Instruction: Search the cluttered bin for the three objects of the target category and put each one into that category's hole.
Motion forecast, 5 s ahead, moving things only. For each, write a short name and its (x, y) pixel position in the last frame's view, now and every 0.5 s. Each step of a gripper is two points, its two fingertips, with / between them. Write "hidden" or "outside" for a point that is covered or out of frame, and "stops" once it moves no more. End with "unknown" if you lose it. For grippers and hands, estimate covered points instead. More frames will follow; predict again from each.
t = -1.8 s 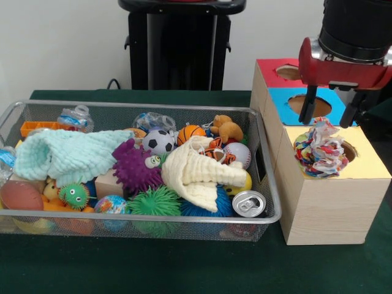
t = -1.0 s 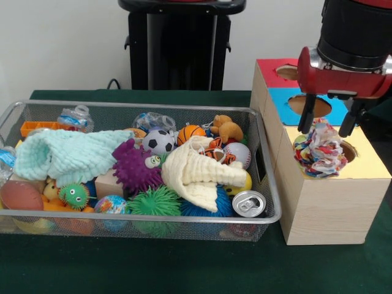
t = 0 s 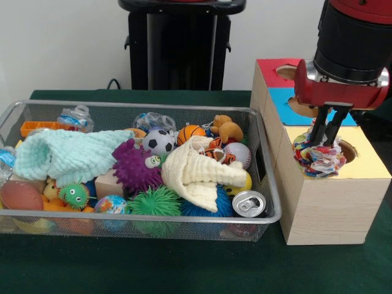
crumpled colorful paper: (319, 151) (319, 152) (319, 153) (324, 148) (335, 138) (341, 140) (338, 142) (335, 142) (333, 143) (335, 144) (336, 150)
gripper: (322, 146)/(310, 145) (315, 147)/(315, 147) (314, 149)/(314, 149) (321, 145)/(321, 145) (350, 129)/(350, 129) (356, 126)/(356, 126) (342, 137)/(342, 137) (330, 141)/(330, 141) (327, 144)/(327, 144) (328, 147)/(328, 147) (331, 153)/(331, 153)

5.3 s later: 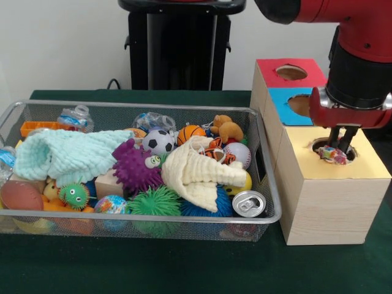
crumpled colorful paper: (334, 156) (330, 159) (328, 160) (328, 160) (329, 161) (331, 162) (333, 158) (333, 156) (332, 160) (332, 164) (332, 164)
gripper: (330, 157)/(330, 157) (321, 170)/(321, 170) (332, 173)/(311, 172) (332, 173)/(311, 172) (332, 169)/(311, 169) (322, 166)/(322, 166) (325, 157)/(325, 157) (322, 152)/(322, 152) (331, 149)/(307, 148) (328, 149)/(303, 147) (312, 138)/(286, 135)

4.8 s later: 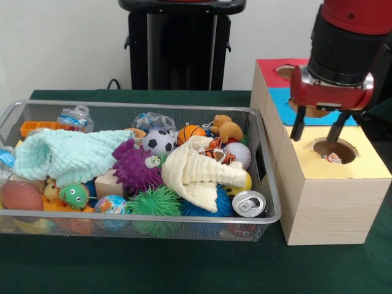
cream cloth: (198, 172) (198, 172) (198, 172) (198, 172) (198, 172) (198, 172) (198, 172) (198, 172) (199, 171) (193, 168) (178, 170)
tiger plush toy: (215, 153) (215, 153) (215, 153) (215, 153) (215, 153) (215, 153) (215, 153) (215, 153) (215, 152) (198, 146) (150, 141)
purple spiky toy: (138, 168) (138, 168) (138, 168) (138, 168) (138, 168) (138, 168) (138, 168) (138, 168) (138, 168) (137, 168) (125, 173)
small orange basketball: (192, 138) (192, 138) (192, 138) (192, 138) (192, 138) (192, 138) (192, 138) (192, 138) (192, 138) (186, 134) (197, 145)
gripper: (325, 146)/(299, 144) (284, 125)/(256, 122) (234, 109)/(204, 104) (231, 108)/(201, 102) (238, 116)/(210, 112) (223, 113)/(223, 113) (218, 112)/(218, 112) (221, 146)/(221, 146) (245, 167)/(245, 167) (219, 166)/(219, 166) (166, 164)/(166, 164)

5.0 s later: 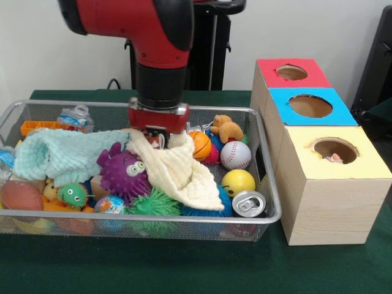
cream cloth: (178, 170) (175, 166) (176, 167) (175, 166) (174, 167) (174, 168) (175, 167) (173, 167) (176, 168) (178, 169) (193, 173)
tiger plush toy: (150, 141) (132, 138) (136, 138) (133, 138) (130, 137) (122, 138) (105, 132) (111, 136) (110, 137) hidden (107, 137)
purple spiky toy: (125, 173) (124, 175) (126, 175) (124, 175) (124, 175) (125, 176) (126, 175) (127, 175) (130, 175) (131, 176) (153, 177)
small soccer ball: (151, 143) (151, 142) (153, 142) (152, 142) (153, 147) (154, 149) stops
gripper: (161, 163)/(161, 163) (134, 156)/(134, 156) (138, 157)/(138, 157) (136, 157)/(136, 157) (126, 138)/(126, 138) (106, 139)/(106, 139) (102, 153)/(102, 153) (99, 166)/(99, 166) (106, 180)/(106, 180) (110, 185)/(110, 185) (162, 201)/(162, 201)

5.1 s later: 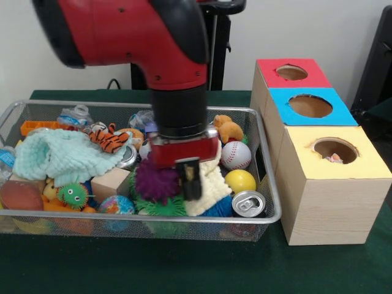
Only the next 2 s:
cream cloth: (196, 173) (206, 169) (210, 165) stops
purple spiky toy: (157, 178) (142, 176) (129, 176) stops
gripper: (188, 201)/(188, 201) (269, 166)/(269, 166) (259, 132)/(259, 132) (185, 120)/(185, 120) (112, 132)/(112, 132)

